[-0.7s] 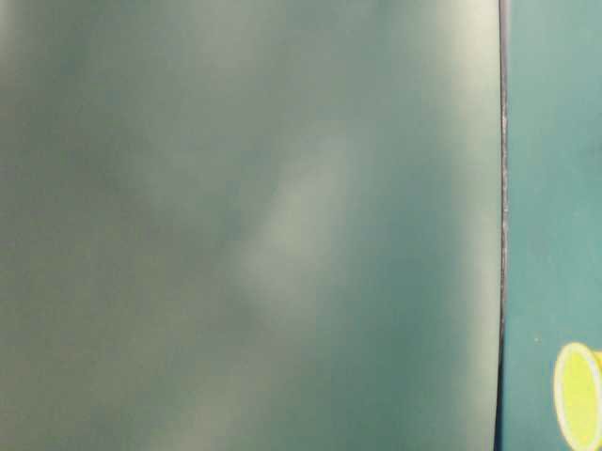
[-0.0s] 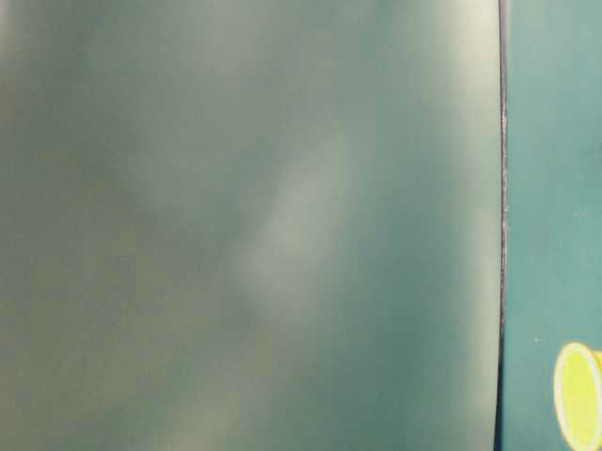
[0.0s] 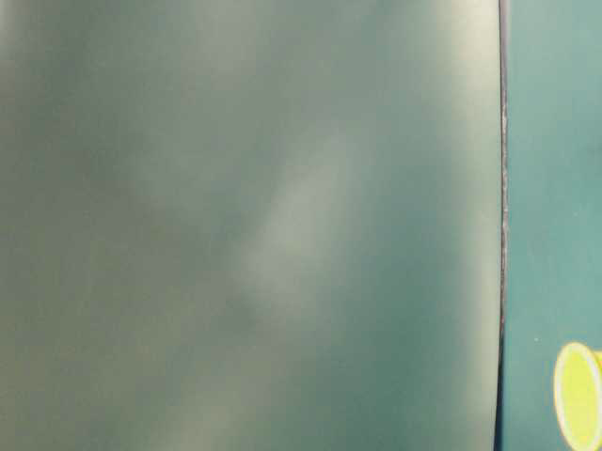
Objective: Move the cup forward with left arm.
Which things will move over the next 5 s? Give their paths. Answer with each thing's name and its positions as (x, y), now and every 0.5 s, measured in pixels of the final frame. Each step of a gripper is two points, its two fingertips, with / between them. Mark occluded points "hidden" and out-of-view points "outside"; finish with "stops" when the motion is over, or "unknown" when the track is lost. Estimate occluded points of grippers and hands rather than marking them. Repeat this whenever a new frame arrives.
yellow cup: (585, 397) (585, 397) (585, 397) (585, 397) (584, 390) (586, 375) (586, 369) (594, 379) hidden hidden hidden
robot gripper: outside outside (461, 444)/(486, 449) (564, 436)/(584, 449) (590, 411)/(600, 447) (594, 376)/(600, 426) (595, 366)/(600, 413) (600, 381)/(600, 423) (600, 407)/(600, 444) outside outside

